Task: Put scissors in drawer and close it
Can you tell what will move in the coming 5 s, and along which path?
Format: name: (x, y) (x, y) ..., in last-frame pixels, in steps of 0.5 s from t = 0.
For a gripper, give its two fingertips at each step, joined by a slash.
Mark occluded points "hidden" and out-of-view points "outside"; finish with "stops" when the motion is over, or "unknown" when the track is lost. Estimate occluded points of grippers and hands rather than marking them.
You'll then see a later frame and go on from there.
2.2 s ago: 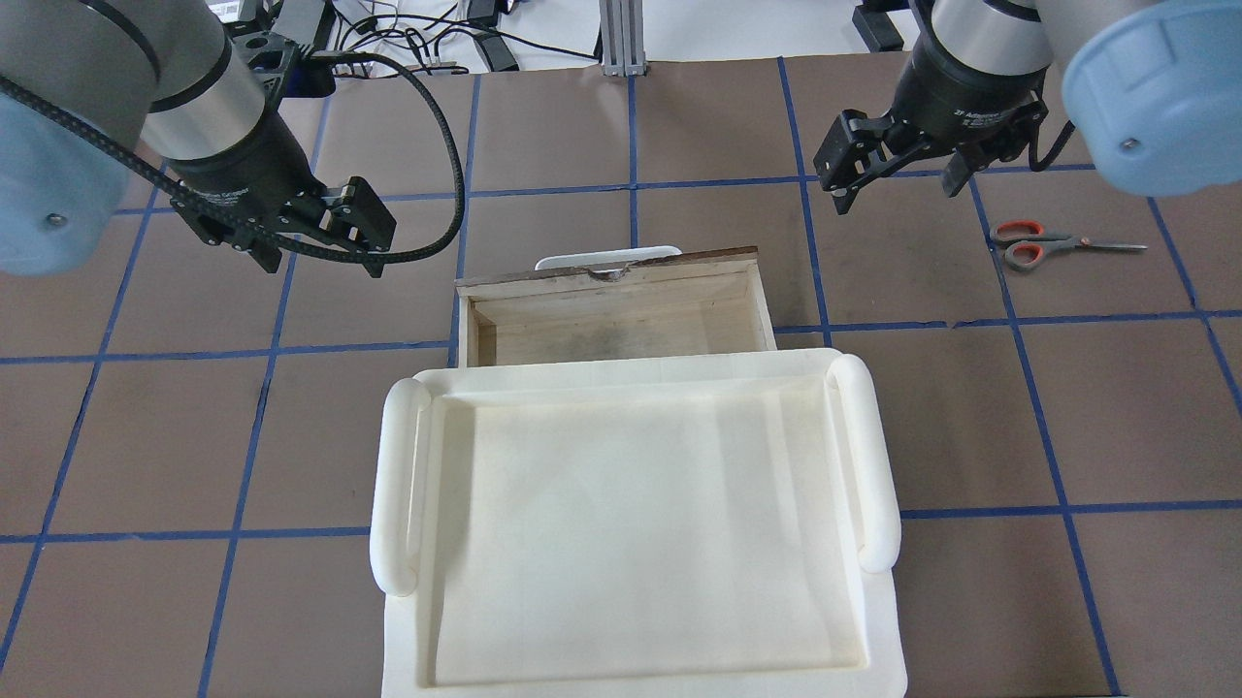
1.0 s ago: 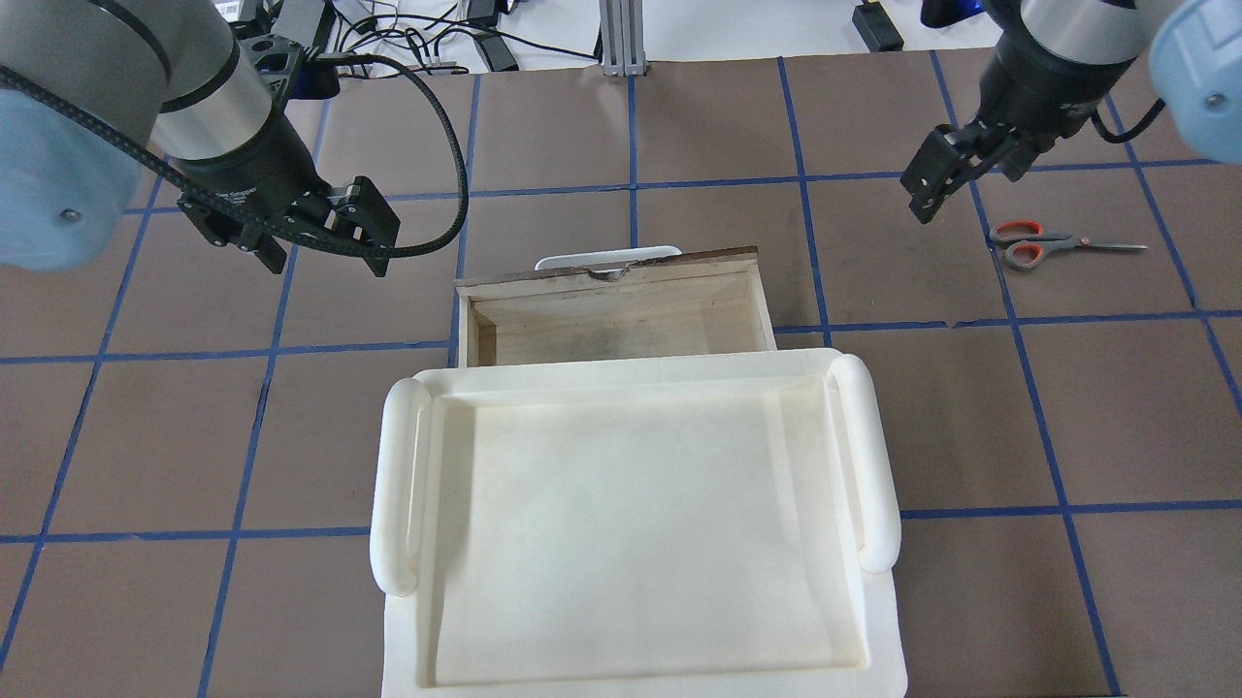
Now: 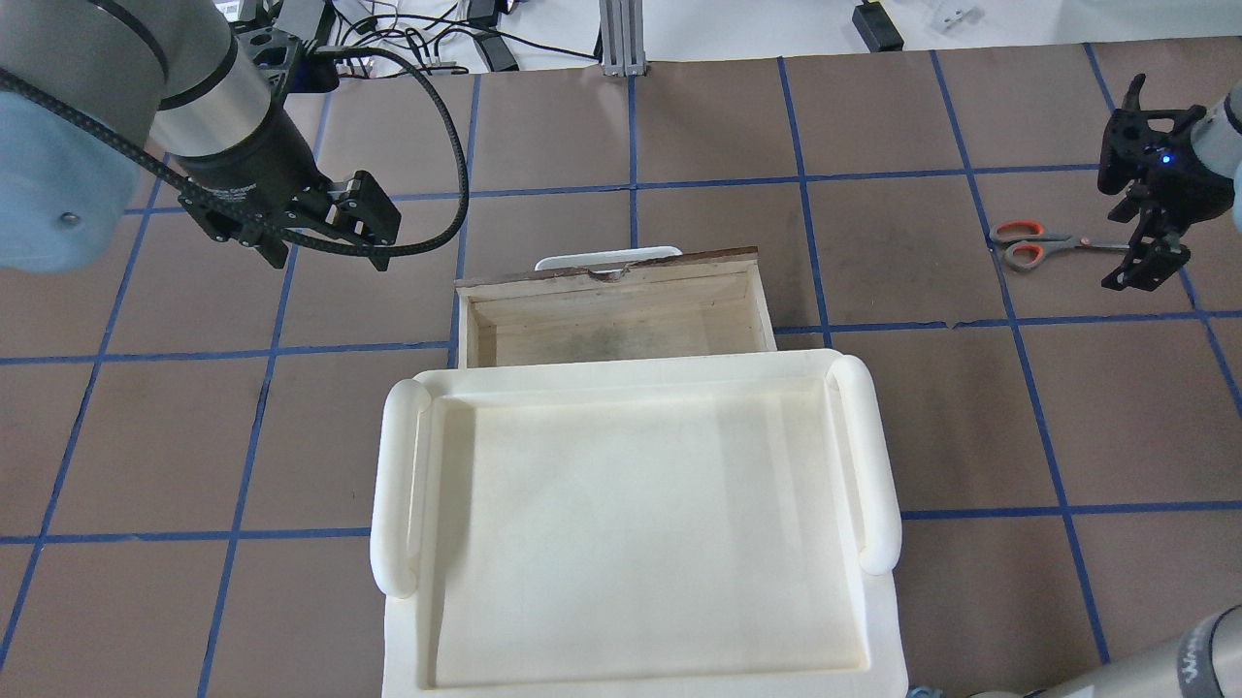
orange-handled scissors: (1056, 242) (1056, 242) (1056, 242) (1056, 242) (1056, 242) (1059, 241) (1061, 216) (1036, 180) (918, 186) (779, 222) (666, 269)
robot's right gripper: (1117, 279)/(1125, 216) (1133, 248)/(1132, 191) (1109, 255)/(1105, 205) (1078, 263)/(1073, 218) (1072, 264)/(1064, 224) (1071, 254)/(1067, 234) (1088, 225)/(1085, 205) (1055, 184)/(1050, 161) (951, 190)/(945, 164) (779, 237)/(773, 210) (676, 283)/(673, 256)

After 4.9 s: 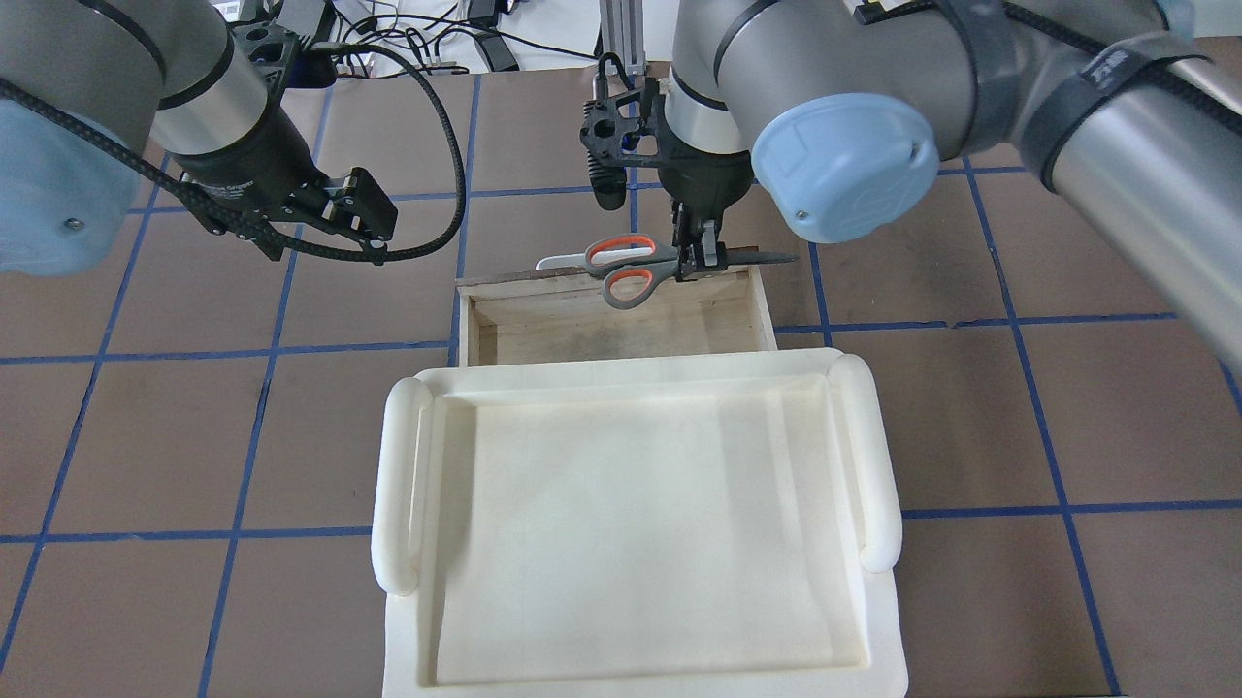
orange-handled scissors: (673, 266) (605, 292) (587, 315) (587, 324) (591, 334) (592, 342) (599, 351) stops
robot's right gripper: (688, 278)/(684, 252) (618, 306)/(617, 280) (608, 325)/(606, 300) (610, 337)/(608, 312) (614, 347)/(611, 322) (614, 356)/(612, 331) (617, 374)/(612, 312) (619, 355)/(615, 279) (674, 279)/(692, 195) (769, 222)/(836, 153) (798, 218)/(894, 178)

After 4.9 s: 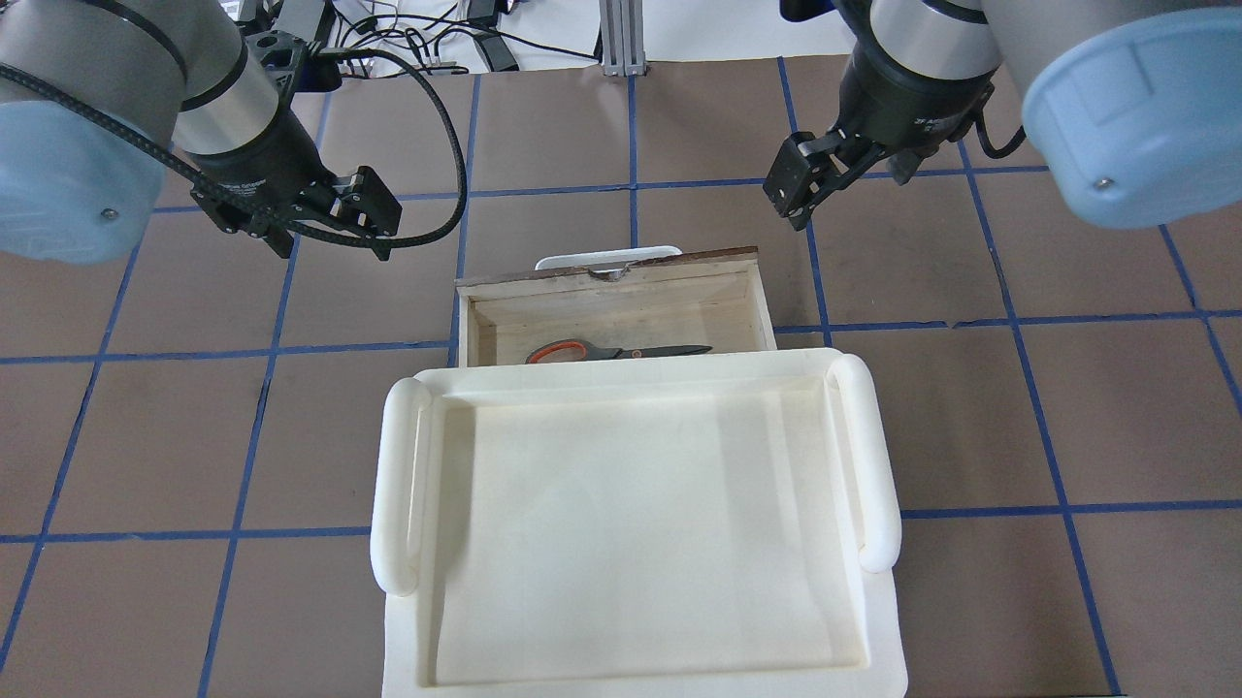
robot's left gripper: (294, 251)/(385, 253) (298, 216)/(387, 217) (323, 168)/(409, 162) (435, 187)/(512, 176) (507, 221)/(577, 205) (530, 250)/(598, 235) (527, 255)/(597, 242) (524, 265)/(597, 251) (521, 268)/(595, 254) (519, 277)/(594, 263) (516, 286)/(593, 272)
robot's right gripper: (797, 220)/(892, 177) (800, 208)/(903, 183) (810, 193)/(919, 186) (824, 178)/(934, 173) (836, 175)/(947, 171) (835, 178)/(946, 174) (834, 177)/(945, 173) (841, 179)/(953, 173) (853, 191)/(966, 183) stops

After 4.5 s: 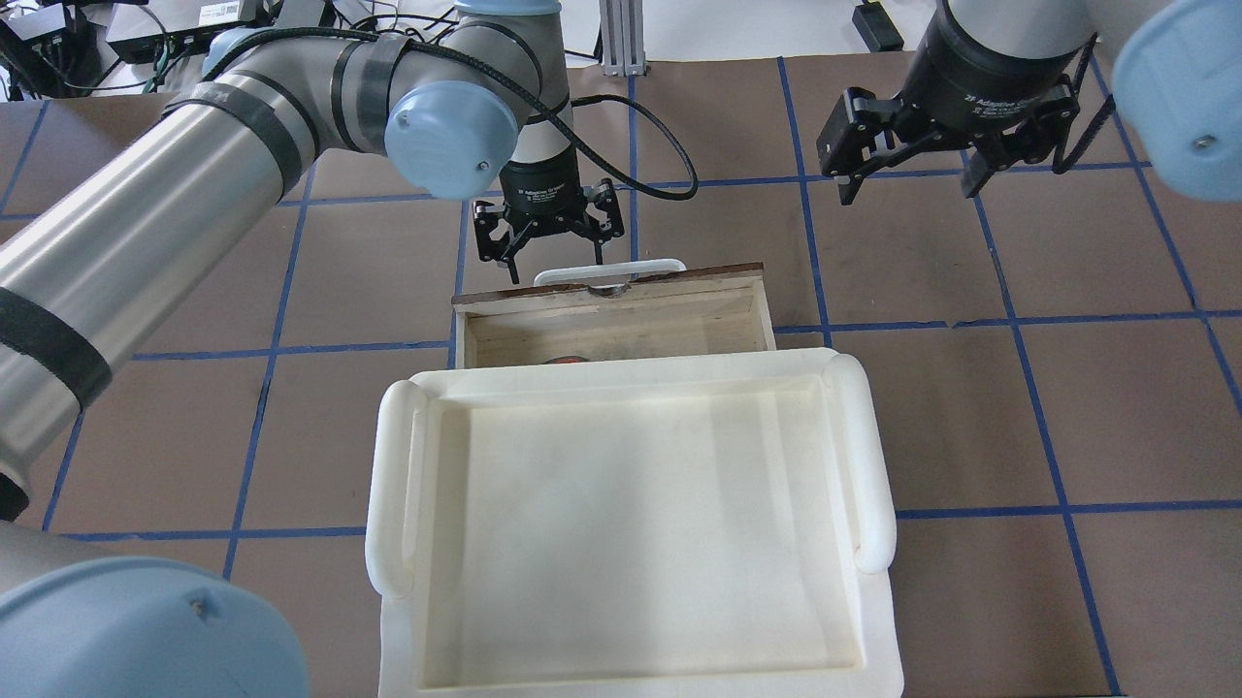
wooden drawer with white handle: (613, 341) (615, 347) (617, 352) (617, 353) (617, 353) (618, 358) (619, 374) (621, 388) (621, 401) hidden hidden
robot's left gripper: (518, 278)/(594, 264) (516, 287)/(592, 272) (519, 292)/(596, 276) (498, 263)/(573, 247) (521, 278)/(594, 262) (526, 304)/(602, 289) (525, 320)/(601, 305) (522, 339)/(598, 324) (520, 355)/(597, 339) (519, 373)/(597, 357) (521, 391)/(599, 375)

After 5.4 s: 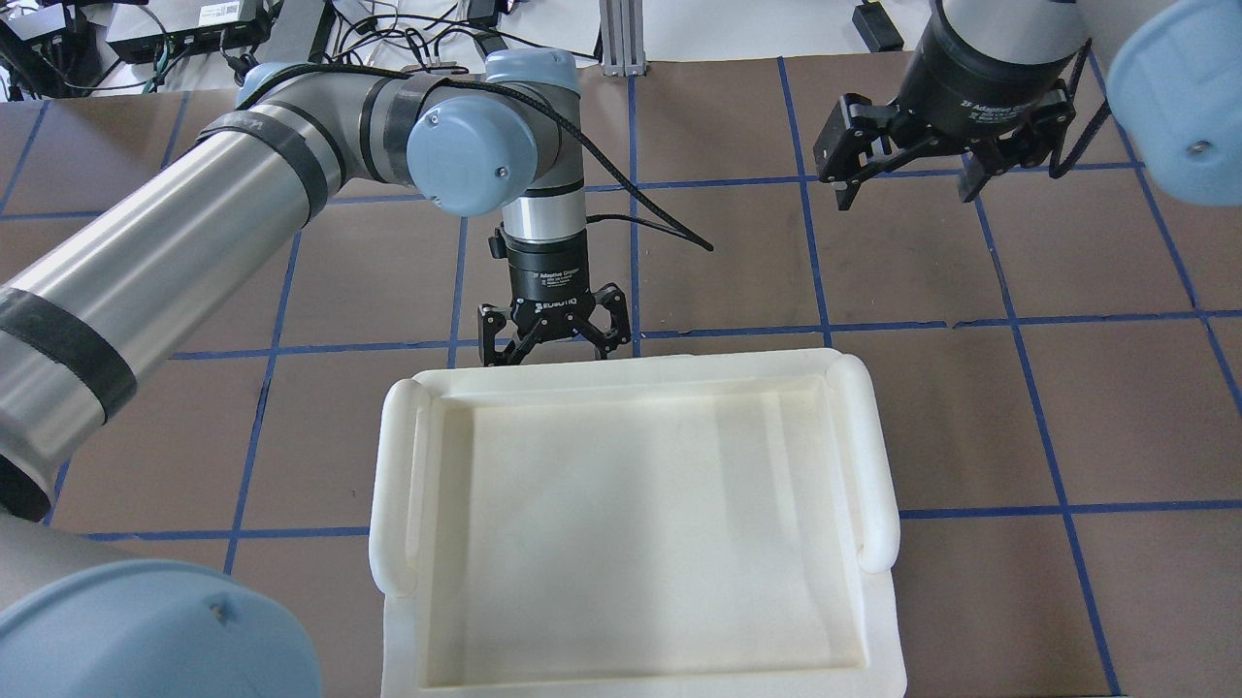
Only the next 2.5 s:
robot's left gripper: (519, 399)/(598, 383) (514, 408)/(594, 392) (513, 389)/(591, 372) (505, 306)/(583, 284) (428, 222)/(508, 199) (341, 160)/(428, 143)

